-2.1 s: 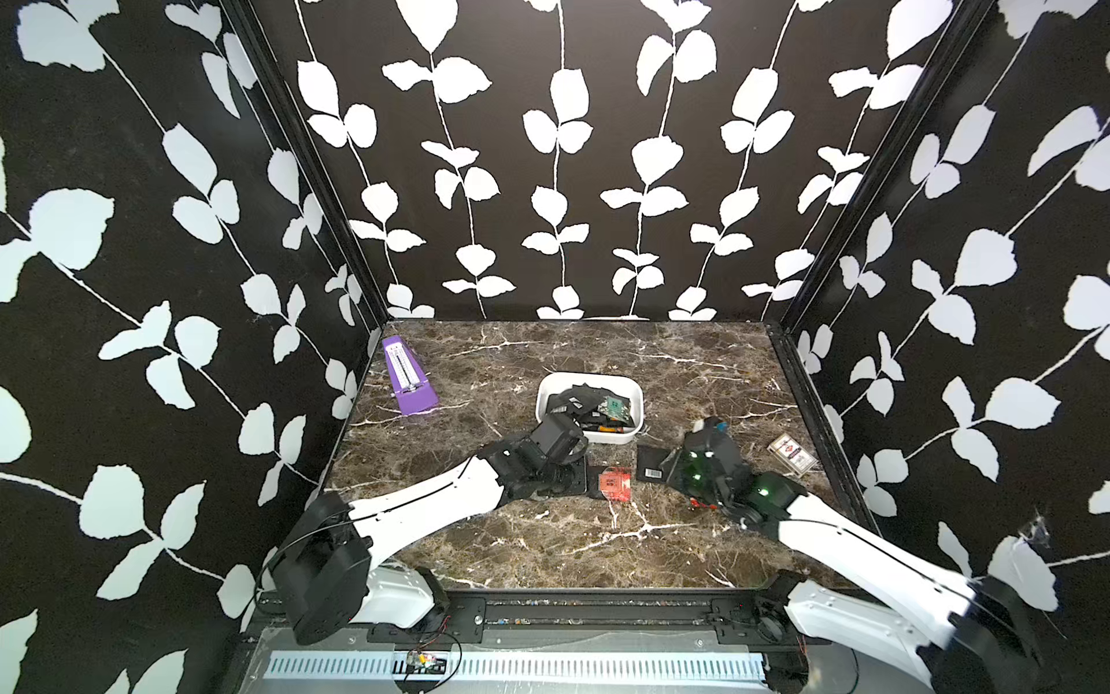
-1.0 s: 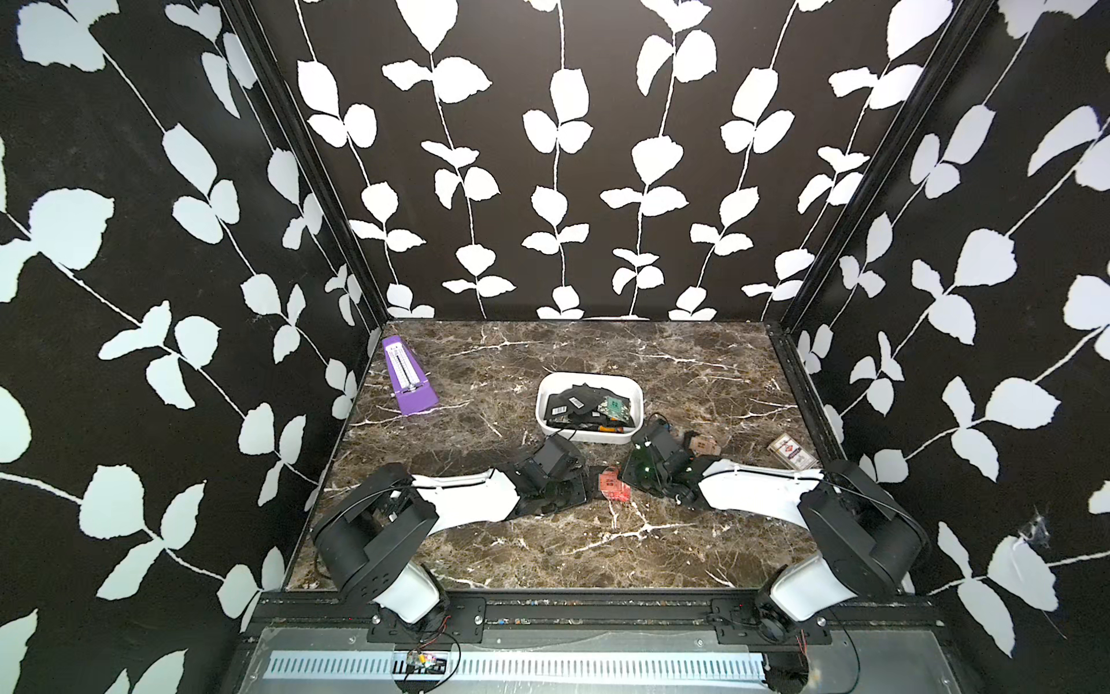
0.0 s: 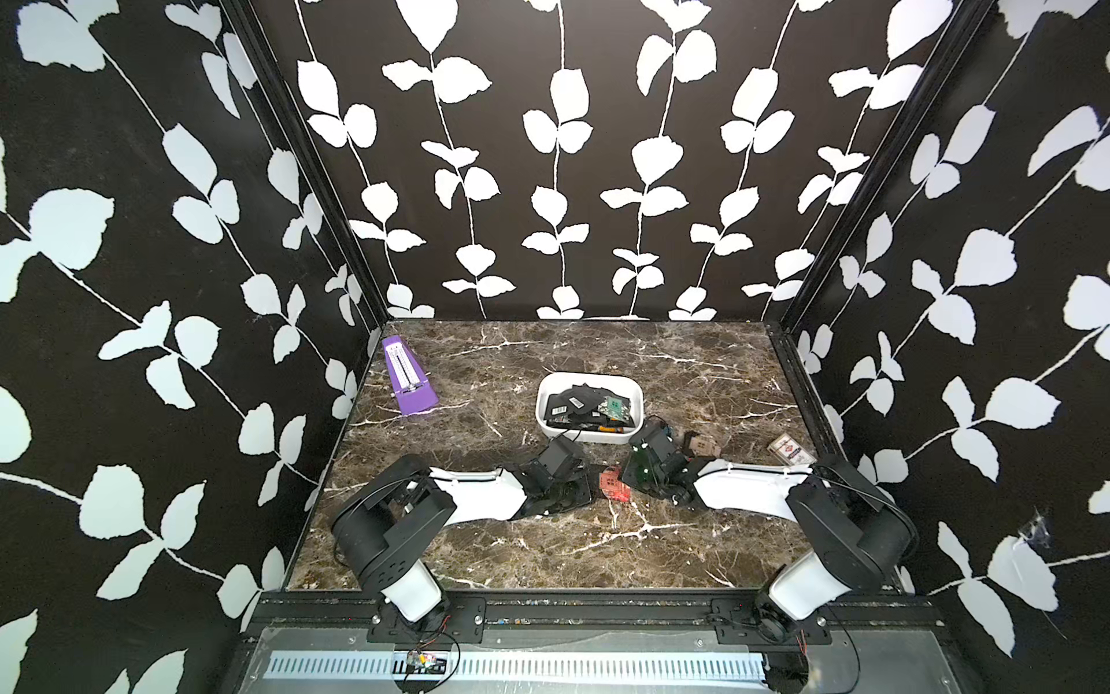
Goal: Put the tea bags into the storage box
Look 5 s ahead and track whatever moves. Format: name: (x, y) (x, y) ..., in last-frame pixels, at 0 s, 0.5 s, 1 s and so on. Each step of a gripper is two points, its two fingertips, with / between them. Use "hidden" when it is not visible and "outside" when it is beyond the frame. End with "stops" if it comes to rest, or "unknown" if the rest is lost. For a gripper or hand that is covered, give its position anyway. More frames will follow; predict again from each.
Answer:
small red tea bag: (614, 488) (613, 488) (609, 473) (615, 448) (617, 429) (619, 409) (617, 416) stops
robot's left gripper: (589, 496)/(599, 493) (600, 493)/(601, 492) (593, 487)/(594, 487) (608, 416)/(608, 416) (614, 413)/(614, 413) (609, 387)/(610, 387) (593, 392)/(611, 388) (577, 399)/(598, 395) (623, 451)/(644, 450) (651, 472)/(673, 471) (664, 477)/(685, 474)
robot's right gripper: (625, 472)/(625, 472) (625, 472)/(625, 472) (637, 461)/(637, 461) (690, 464)/(691, 464) (702, 481)/(703, 482) (701, 484)/(702, 484) (697, 483)/(703, 486) (705, 486)/(712, 490) (708, 472)/(713, 478) (711, 471)/(713, 475) (700, 469)/(700, 469)

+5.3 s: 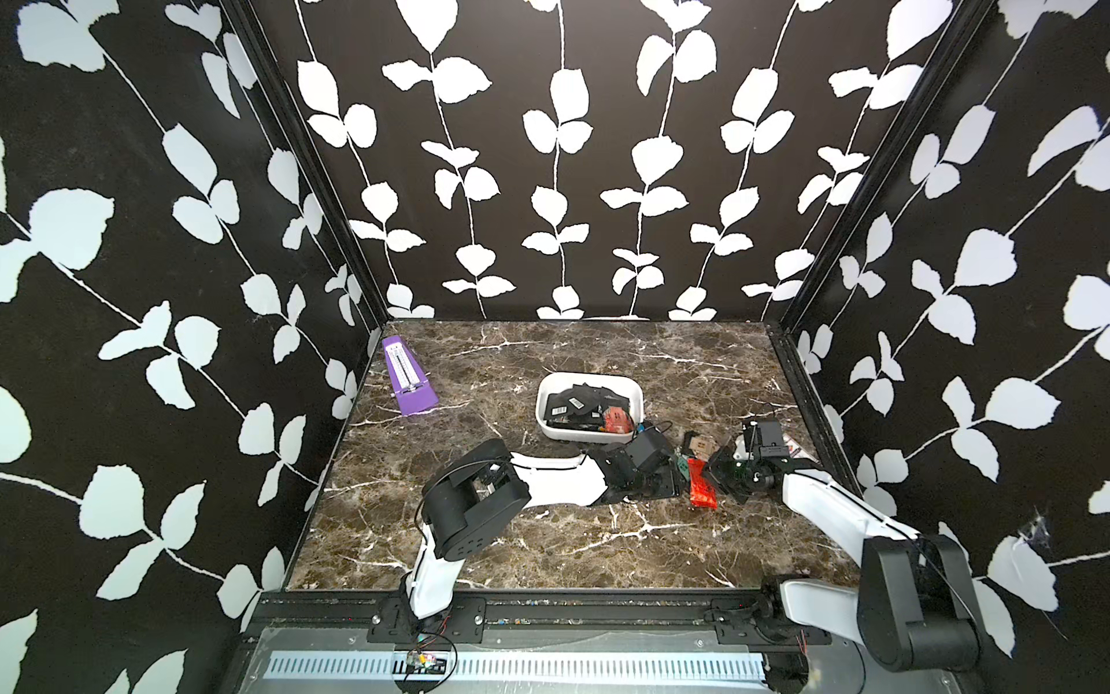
long red tea bag: (701, 484) (701, 483) (702, 482) (704, 483) (707, 484) (706, 488) (697, 498) (671, 538) stops
robot's left gripper: (665, 484)/(686, 481) (672, 493)/(692, 490) (678, 496)/(692, 493) (695, 500)/(706, 497) (701, 501)/(703, 500) (702, 501)/(702, 501) (694, 487)/(694, 487) (646, 434)/(646, 434) (631, 507)/(645, 507) (635, 513)/(651, 513) (640, 521)/(656, 521)
robot's right gripper: (701, 473)/(701, 473) (704, 474)/(704, 474) (704, 473)/(704, 473) (705, 473)/(705, 473) (705, 472)/(705, 472) (707, 469)/(707, 469) (721, 441)/(723, 443) (726, 455)/(728, 457) (699, 516)/(699, 517) (688, 536)/(688, 536) (686, 540)/(686, 540)

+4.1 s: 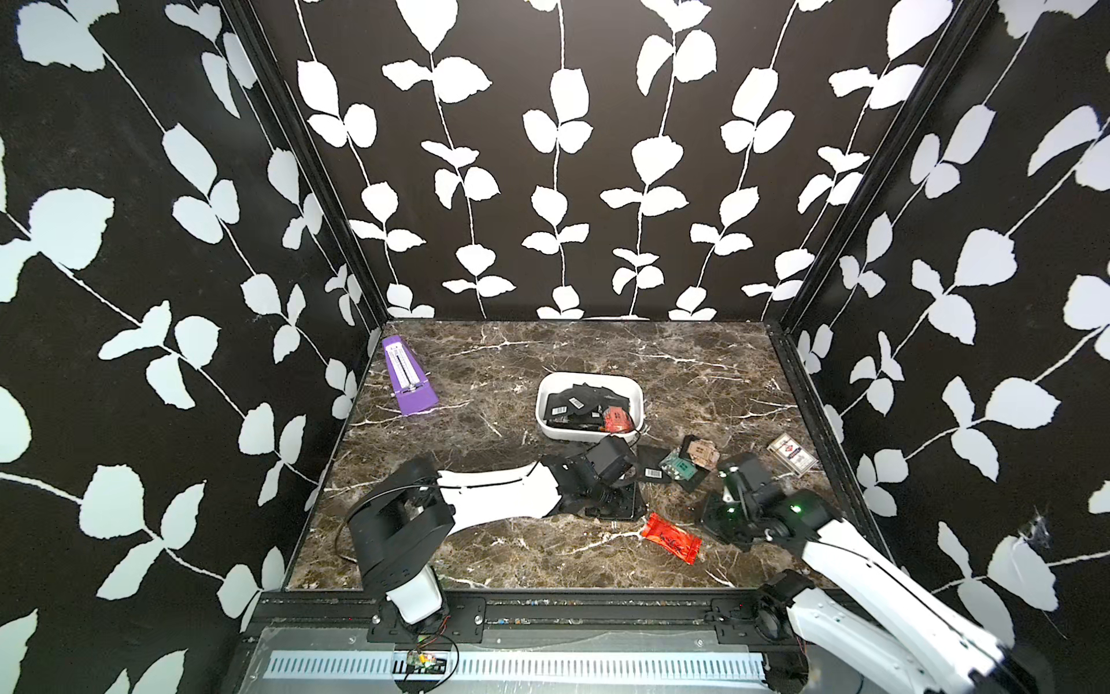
long red tea bag: (671, 538) (670, 536) (668, 534) (657, 498) (637, 432) (624, 412) stops
robot's left gripper: (632, 509)/(646, 509) (636, 514)/(652, 514) (642, 522)/(656, 522) (656, 525)/(656, 525) (641, 435)/(641, 435) (611, 406)/(611, 406) (601, 395)/(602, 395) (576, 391)/(595, 387) (578, 456)/(598, 452) (576, 465)/(594, 461) (577, 466)/(596, 462)
robot's right gripper: (695, 523)/(695, 523) (689, 538)/(690, 538) (686, 539)/(686, 539) (687, 537)/(687, 537) (702, 483)/(710, 488) (703, 483)/(712, 488) (702, 477)/(716, 486) (697, 457)/(723, 479) (694, 455)/(715, 475) (693, 451)/(714, 470) (702, 455)/(713, 465)

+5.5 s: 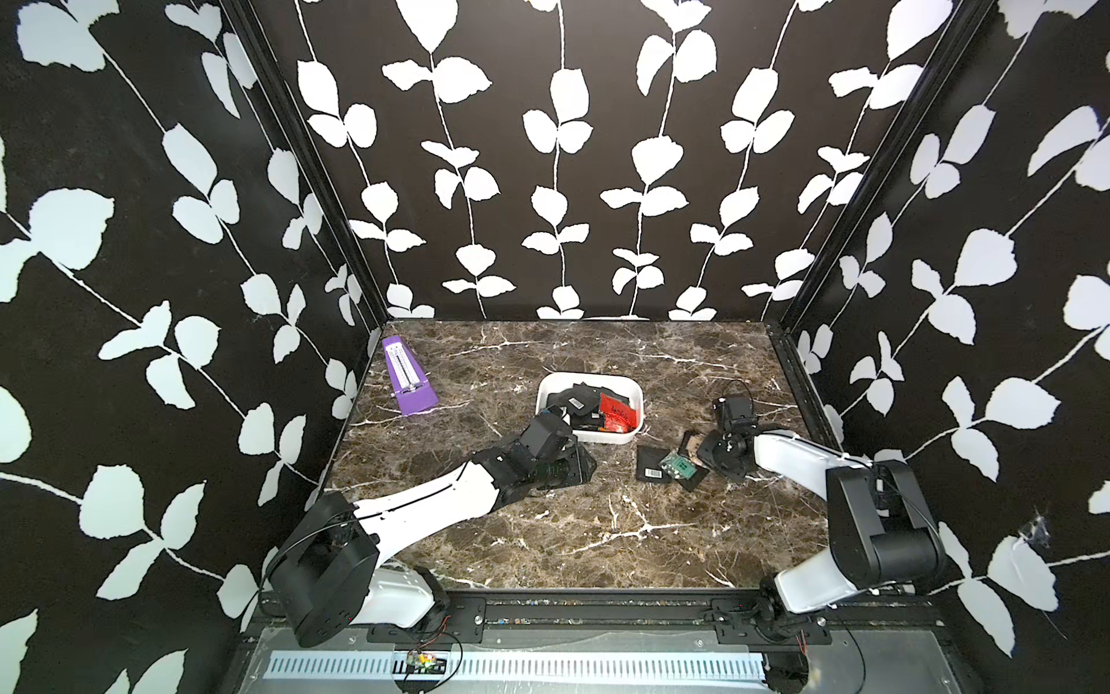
black tea bag with tan label: (697, 449) (692, 451) (701, 468) (707, 491) (709, 500) (709, 500) (710, 499) (711, 498) (710, 496) (709, 494) (710, 479)
robot's left gripper: (578, 468)/(596, 465) (580, 470)/(597, 467) (631, 468)/(641, 468) (651, 466)/(661, 466) (647, 462)/(652, 463) (697, 493)/(697, 493) (700, 495)/(700, 495) (698, 492)/(698, 492) stops
robot's right gripper: (709, 460)/(712, 462) (708, 460)/(708, 460) (716, 473)/(716, 473) (717, 471)/(717, 471) (714, 462)/(715, 464) (728, 491)/(743, 508) (722, 494)/(736, 513) (721, 495)/(735, 514) (719, 492)/(730, 507) (725, 500)/(725, 500) (726, 490)/(726, 490)

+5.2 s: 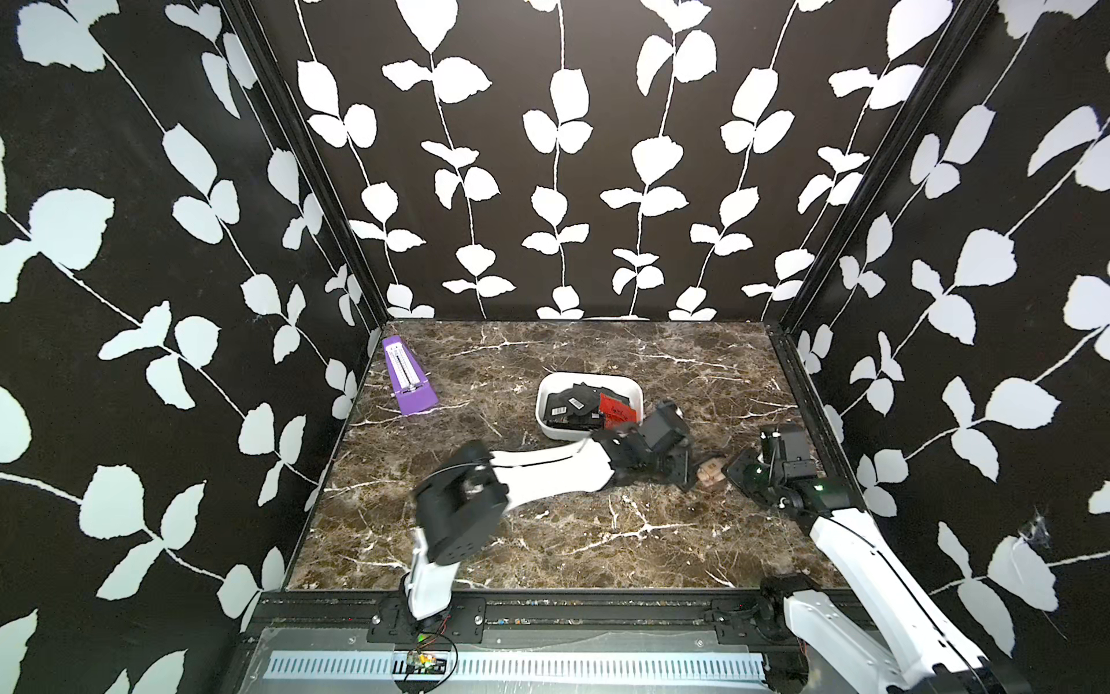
black tea bag with tan label: (711, 470) (656, 401) (626, 399) (596, 398) (585, 397) (585, 397) (585, 397) (585, 397) (585, 397) (585, 397) hidden
black tea bag with green label: hidden (680, 468) (680, 468) (680, 468) (680, 468) (682, 468) (682, 467) (684, 462) (686, 462) (689, 452) (674, 408)
robot's left gripper: (686, 462)/(686, 462) (581, 449)/(581, 449) (564, 461)/(564, 461) (597, 449)/(597, 449) (671, 460)/(671, 460) (664, 453)/(664, 453) (662, 460)/(662, 460) (665, 464)/(665, 464) (667, 466)/(667, 466) (669, 465)/(669, 465) (608, 431)/(615, 432)
robot's right gripper: (727, 468)/(727, 468) (666, 395)/(666, 395) (600, 377)/(601, 377) (650, 393)/(666, 402) (701, 469)/(718, 485) (692, 466)/(707, 484) (691, 463)/(706, 480) (687, 455)/(702, 471) (691, 459)/(694, 462) (699, 458)/(699, 458) (680, 400)/(680, 400)

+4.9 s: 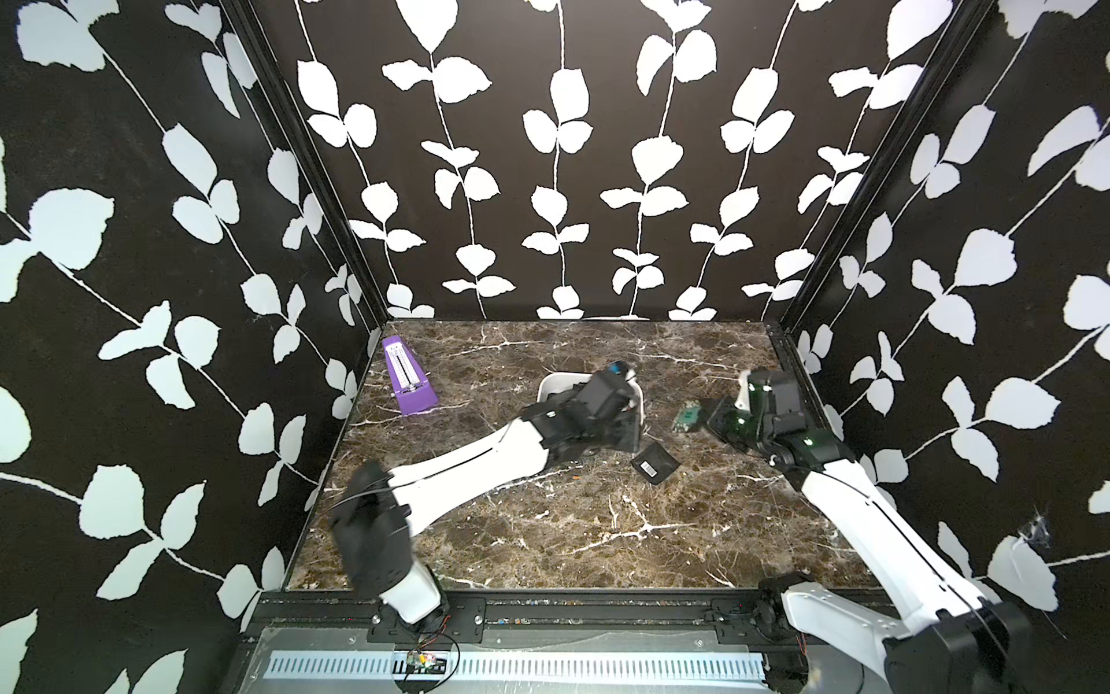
black tea bag with green label: (692, 416) (602, 376) (588, 390) (588, 398) stops
black tea bag with small white label: (654, 463) (654, 463) (654, 463) (654, 463) (654, 463) (654, 463) (654, 463) (656, 463) (657, 462) (665, 448) (640, 417)
robot's left gripper: (632, 426)/(638, 427) (561, 465)/(572, 465) (556, 472)/(568, 472) (607, 453)/(608, 453) (644, 461)/(644, 461) (644, 459)/(644, 459) (639, 465)/(639, 465) (639, 465)/(639, 465) (639, 465)/(639, 465) (643, 459)/(643, 459) (584, 423)/(607, 426)
robot's right gripper: (696, 412)/(696, 412) (604, 372)/(604, 372) (597, 383)/(600, 384) (663, 408)/(677, 417) (684, 466)/(697, 477) (675, 463)/(687, 474) (670, 461)/(682, 472) (668, 455)/(679, 465) (672, 458)/(672, 458) (678, 447)/(678, 447) (657, 403)/(658, 403)

